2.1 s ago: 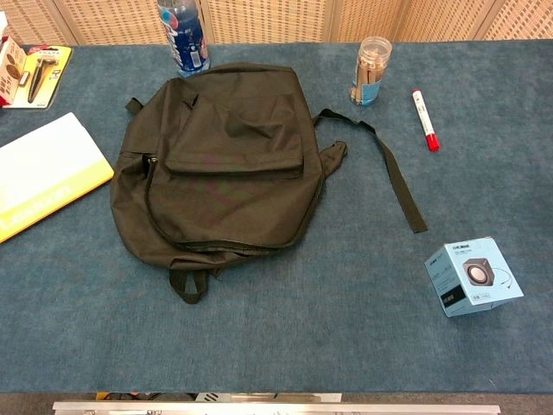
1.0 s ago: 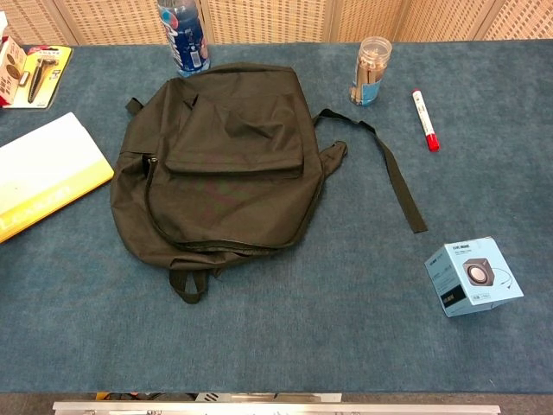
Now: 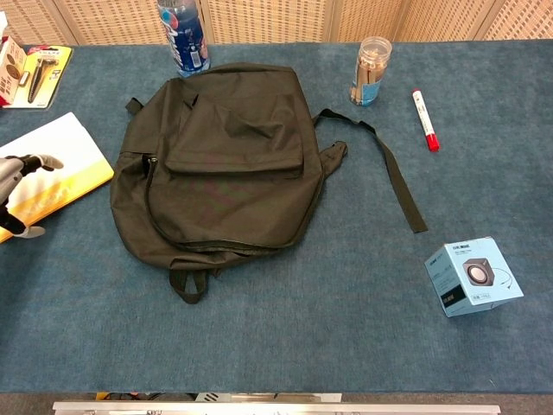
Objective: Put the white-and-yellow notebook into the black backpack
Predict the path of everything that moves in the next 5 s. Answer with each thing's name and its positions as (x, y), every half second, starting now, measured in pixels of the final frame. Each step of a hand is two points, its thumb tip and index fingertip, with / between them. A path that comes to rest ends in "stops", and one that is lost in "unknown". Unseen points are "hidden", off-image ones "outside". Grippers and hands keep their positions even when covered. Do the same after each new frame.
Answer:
white-and-yellow notebook: (41, 174) (41, 174) (43, 175) (41, 172) (41, 171) (40, 163) (36, 147) (32, 136) (32, 131) (38, 130) (47, 123)
left robot hand: (43, 231)/(61, 166) (51, 230)/(67, 166) (55, 219)/(70, 163) (56, 210)/(69, 166) (54, 209)/(66, 167) (48, 196)/(57, 163) (30, 175)/(37, 158) (15, 163)/(18, 150) (9, 156)/(11, 145) outside outside

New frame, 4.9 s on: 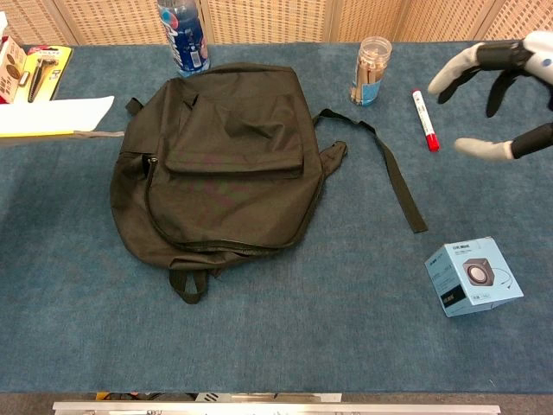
white-and-yellow notebook: (45, 121) (52, 132) (50, 141) (48, 142) (45, 141) (41, 138) (52, 138) (69, 150) (96, 168) (144, 176) (175, 171)
black backpack: (219, 169) (219, 169) (219, 169) (219, 169) (219, 169) (219, 169) (216, 171) (210, 156) (206, 151) (201, 150) (199, 145)
left robot hand: outside outside outside outside outside outside outside outside (33, 184)/(35, 174) (83, 183)/(86, 174) (123, 173)/(126, 164)
right robot hand: (457, 144)/(431, 90) (347, 209)/(313, 149) (269, 247)/(238, 196) (247, 251)/(220, 207) (238, 234)/(219, 203) (234, 170)/(221, 156) (228, 90)/(218, 73) (205, 62)/(201, 43) (193, 50)/(189, 29) (176, 48)/(173, 24) (167, 37)/(163, 12)

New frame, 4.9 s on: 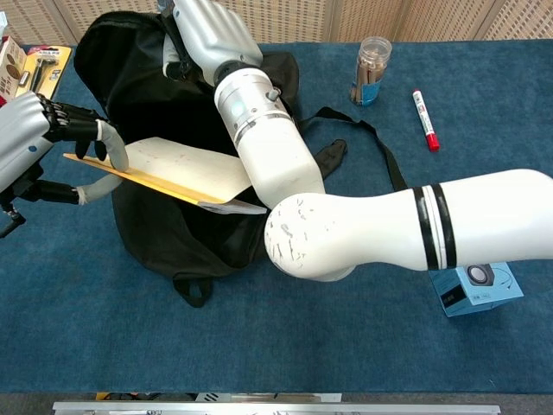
white-and-yellow notebook: (173, 174) (186, 157) (173, 137) (183, 137) (191, 128) (197, 129) (201, 128) (194, 150) (191, 162) (191, 166) (191, 167)
black backpack: (199, 146) (198, 143) (189, 140) (188, 140) (189, 140) (189, 140) (189, 140) (190, 140) (191, 141) (194, 146) (202, 165)
left robot hand: (119, 177)/(123, 169) (138, 157)/(141, 147) (134, 148)/(136, 138) (152, 150)/(154, 140) (168, 150)/(169, 139) (173, 150)/(177, 140) (172, 148)/(178, 138) (155, 157)/(163, 128) (136, 171)/(147, 137) (105, 179)/(114, 139) (58, 176)/(63, 129)
right robot hand: (167, 39)/(162, 14) (170, 28)/(165, 7) (170, 21)/(165, 2) (167, 18)/(162, 2) (169, 16)/(165, 1) (169, 16)/(165, 1) (167, 19)/(163, 2) (172, 16)/(167, 1) (176, 17)/(171, 1) (180, 32)/(175, 10) (191, 101)/(178, 31)

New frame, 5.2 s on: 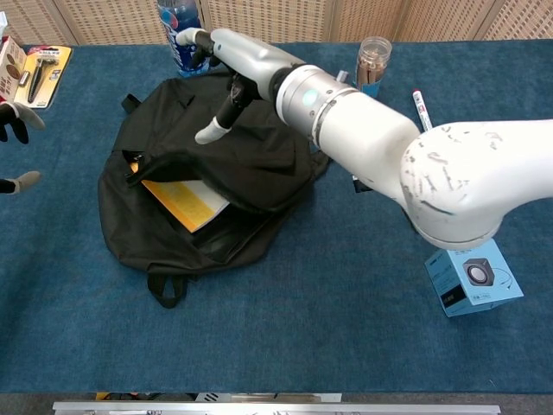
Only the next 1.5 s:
left robot hand: (40, 176)/(43, 126) (16, 165)/(14, 113) outside outside
right robot hand: (198, 138)/(179, 40) (293, 87)/(277, 34) (438, 73)/(429, 72) outside

